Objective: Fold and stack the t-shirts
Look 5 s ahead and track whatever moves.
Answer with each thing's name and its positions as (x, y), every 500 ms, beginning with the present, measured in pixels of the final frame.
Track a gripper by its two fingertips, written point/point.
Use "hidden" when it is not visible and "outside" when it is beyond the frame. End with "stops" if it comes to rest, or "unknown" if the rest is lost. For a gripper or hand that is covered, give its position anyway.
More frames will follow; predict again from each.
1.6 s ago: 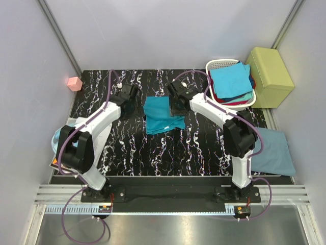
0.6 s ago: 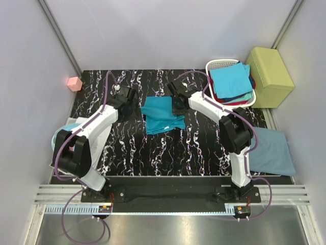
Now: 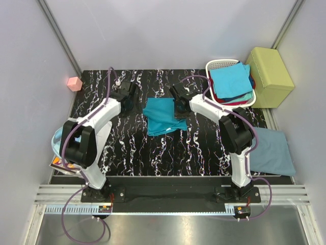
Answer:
folded teal t-shirt: (164, 117) (165, 117) (165, 117) (168, 119) (171, 120) (173, 120) (174, 121) (176, 121) (180, 122) (183, 125) (185, 128)
robot's left gripper: (127, 116)/(139, 113) (139, 111)/(144, 110) (143, 109)/(146, 108) (148, 109)/(148, 109) (149, 116)/(150, 116) (163, 127)/(164, 127) (164, 133)/(165, 132) (164, 138)/(164, 137) (165, 137)/(166, 137) stops
robot's right gripper: (179, 119)/(179, 119) (180, 117)/(180, 117) (180, 117)/(180, 117) (182, 114)/(182, 114) (186, 113)/(186, 113) (187, 113)/(187, 113) (188, 114)/(188, 114) (189, 114)/(189, 114) (195, 113)/(195, 113) (202, 124)/(202, 124) (201, 139)/(201, 139)

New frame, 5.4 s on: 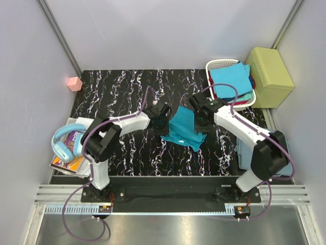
robot's left gripper: (165, 135)/(169, 135) (162, 127)/(166, 127) (158, 121)/(163, 120) (162, 117)/(166, 117) (165, 113)/(169, 113) (167, 114)/(171, 113) (163, 123)/(167, 123) (163, 122)/(168, 122) (166, 124)/(170, 124) (166, 128)/(168, 128) (163, 132)/(168, 132)
robot's right gripper: (198, 133)/(202, 133) (191, 112)/(195, 112) (189, 124)/(191, 124) (186, 139)/(187, 139) (179, 147)/(180, 147) (179, 127)/(181, 127) (181, 126)/(184, 126) (182, 126)/(184, 126) (183, 128)/(185, 128) (184, 129)/(187, 129) (185, 130)/(188, 130)

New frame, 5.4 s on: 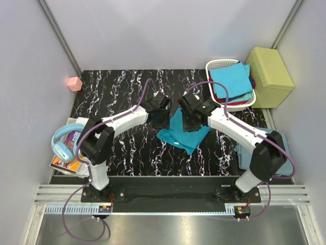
folded teal t-shirt: (184, 132) (183, 132) (181, 133) (179, 134) (178, 136) (176, 137) stops
robot's left gripper: (162, 129)/(169, 129) (167, 127)/(169, 127) (164, 128)/(164, 128) (158, 134)/(158, 134) (155, 139)/(155, 139) (156, 141)/(156, 141) (156, 142)/(156, 142) (157, 147)/(157, 147) (153, 151)/(155, 151) (151, 128)/(160, 129) (163, 135)/(164, 135)
robot's right gripper: (185, 131)/(188, 131) (186, 132)/(189, 132) (187, 132)/(190, 132) (186, 131)/(189, 131) (180, 127)/(182, 127) (177, 120)/(178, 120) (178, 128)/(179, 128) (178, 128)/(179, 128) (176, 128)/(179, 128) (177, 109)/(183, 110) (191, 136)/(191, 136)

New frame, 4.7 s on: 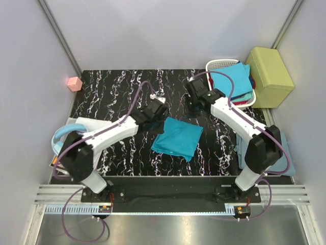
robot's left gripper: (159, 130)/(163, 131) (165, 136)/(166, 137) (166, 146)/(166, 146) (162, 139)/(166, 139) (165, 150)/(168, 150) (151, 134)/(167, 136) (129, 133)/(148, 133) (142, 135)/(160, 137) (148, 134)/(164, 136) (154, 136)/(166, 138) (161, 138)/(162, 138)
robot's right gripper: (184, 117)/(185, 117) (190, 139)/(190, 139) (191, 147)/(191, 147) (189, 139)/(189, 139) (192, 154)/(192, 154) (191, 122)/(198, 123) (198, 126)/(208, 127) (194, 135)/(204, 136) (193, 140)/(203, 141) (195, 143)/(198, 144) (196, 144)/(196, 144)

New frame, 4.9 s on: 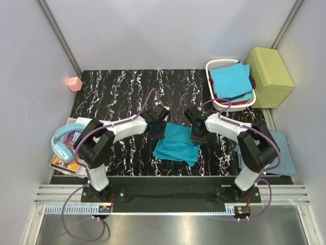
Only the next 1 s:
folded teal t-shirt: (178, 143) (176, 137) (175, 130)
robot's left gripper: (161, 138)/(162, 138) (158, 136)/(159, 136) (157, 125)/(158, 125)
robot's right gripper: (196, 144)/(196, 144) (195, 137)/(195, 137) (189, 124)/(189, 124)

